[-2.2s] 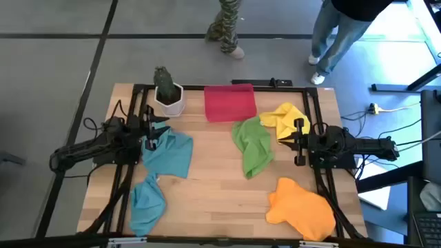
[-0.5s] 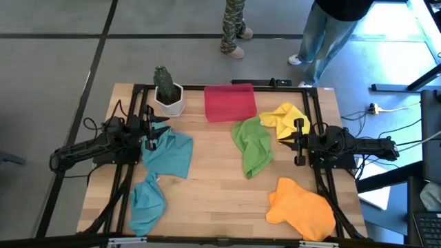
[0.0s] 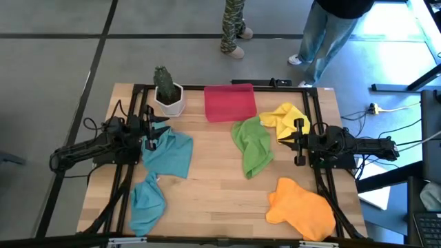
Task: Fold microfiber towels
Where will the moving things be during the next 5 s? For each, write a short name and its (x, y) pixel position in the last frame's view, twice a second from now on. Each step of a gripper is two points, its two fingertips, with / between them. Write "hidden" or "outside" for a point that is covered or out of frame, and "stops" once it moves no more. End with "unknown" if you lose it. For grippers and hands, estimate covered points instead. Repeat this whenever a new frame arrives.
robot's right gripper: (278, 142)/(278, 140) (278, 142)/(278, 140) (278, 142)/(278, 140) (278, 142)/(278, 140) (278, 142)/(278, 140) (278, 142)/(278, 140) (278, 142)/(278, 140) (283, 145)/(283, 144) (305, 164)/(305, 162) (282, 146)/(282, 144) (267, 142)/(266, 141)

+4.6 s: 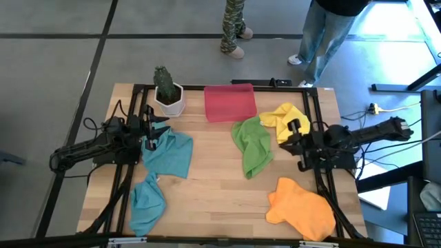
robot's right gripper: (278, 147)/(278, 146) (266, 143)/(266, 141) (263, 142)/(263, 137) (266, 141)/(269, 134) (260, 149)/(264, 143) (262, 149)/(266, 144) (264, 144)/(265, 143) (261, 147)/(262, 146) (259, 148)/(264, 141) (266, 148)/(270, 144) (262, 142)/(262, 142)

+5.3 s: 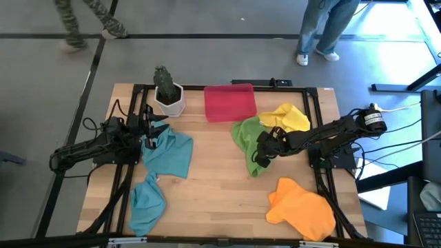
green microfiber towel: (253, 144) (253, 144) (252, 142) (246, 144) (240, 147) (235, 150) (232, 152) (232, 153) (231, 156) (230, 159) (229, 162)
robot's left gripper: (168, 117)/(169, 124) (168, 117)/(169, 124) (168, 117)/(169, 124) (169, 117)/(169, 124) (171, 124)/(171, 130) (171, 132)/(169, 139) (185, 135)/(183, 142) (213, 142)/(212, 149) (230, 146)/(229, 154) (231, 145)/(231, 153) (231, 154)/(229, 162)
robot's right gripper: (262, 146)/(263, 144) (264, 149)/(268, 143) (268, 143)/(268, 142) (258, 139)/(258, 139) (246, 150)/(246, 149) (244, 147)/(244, 147) (239, 147)/(239, 147) (238, 148)/(238, 148) (237, 151)/(237, 151) (234, 156)/(235, 156) (235, 157)/(235, 157)

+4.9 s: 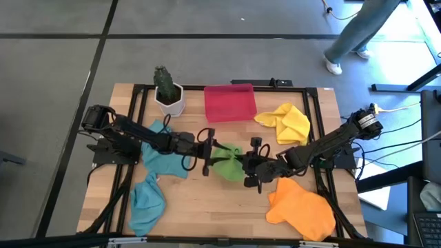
green microfiber towel: (229, 162) (228, 161) (225, 159) (221, 159) (215, 156) (208, 150) (206, 150) stops
robot's left gripper: (231, 151)/(229, 159) (229, 158)/(229, 159) (223, 151)/(223, 151) (211, 148)/(211, 148) (203, 141)/(203, 141) (196, 130)/(196, 130) (198, 134)/(198, 134) (198, 136)/(198, 136) stops
robot's right gripper: (235, 157)/(235, 157) (235, 157)/(235, 157) (235, 161)/(237, 153) (243, 170)/(244, 161) (243, 175)/(242, 166) (240, 175)/(239, 170) (229, 166)/(229, 161) (220, 156)/(220, 152) (214, 157)/(213, 152) stops

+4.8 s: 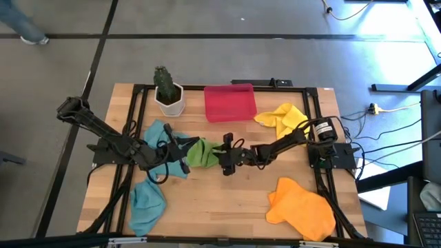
green microfiber towel: (205, 153) (205, 153) (205, 153) (205, 153) (219, 130) (231, 116) (234, 139) (228, 164) (230, 177) (231, 173) (231, 170)
robot's left gripper: (199, 138)/(199, 138) (199, 138)/(199, 138) (199, 138)/(199, 138) (199, 138)/(199, 138) (196, 103)/(196, 103) (200, 96)/(200, 96) (203, 130)/(203, 130) (191, 172)/(191, 172) (191, 189)/(191, 189) (195, 160)/(195, 160) (196, 147)/(196, 147)
robot's right gripper: (213, 153)/(213, 149) (213, 154)/(213, 149) (213, 152)/(213, 149) (222, 146)/(222, 146) (253, 118)/(253, 118) (274, 105)/(274, 105) (265, 139)/(265, 139) (260, 193)/(260, 193) (267, 216)/(267, 216) (272, 186)/(272, 186) (270, 169)/(270, 169)

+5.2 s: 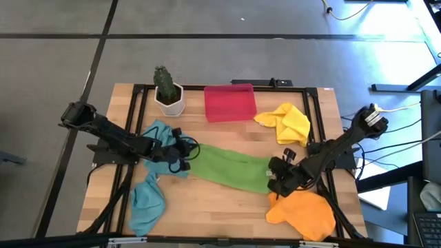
robot's left gripper: (198, 145)/(198, 145) (197, 140)/(197, 140) (197, 138)/(197, 139) (202, 138)/(204, 144) (202, 166)/(202, 172) (200, 155)/(201, 160) (202, 153)/(202, 154) (208, 141)/(208, 142) (221, 150)/(220, 155) (239, 188)/(236, 195) (250, 190)/(245, 198)
robot's right gripper: (270, 166)/(270, 166) (273, 162)/(273, 162) (275, 159)/(276, 157) (271, 160)/(274, 156) (266, 162)/(268, 159) (267, 157)/(267, 156) (269, 162)/(269, 162) (273, 172)/(273, 171) (267, 183)/(267, 182) (265, 177)/(265, 177) (264, 176)/(264, 176)

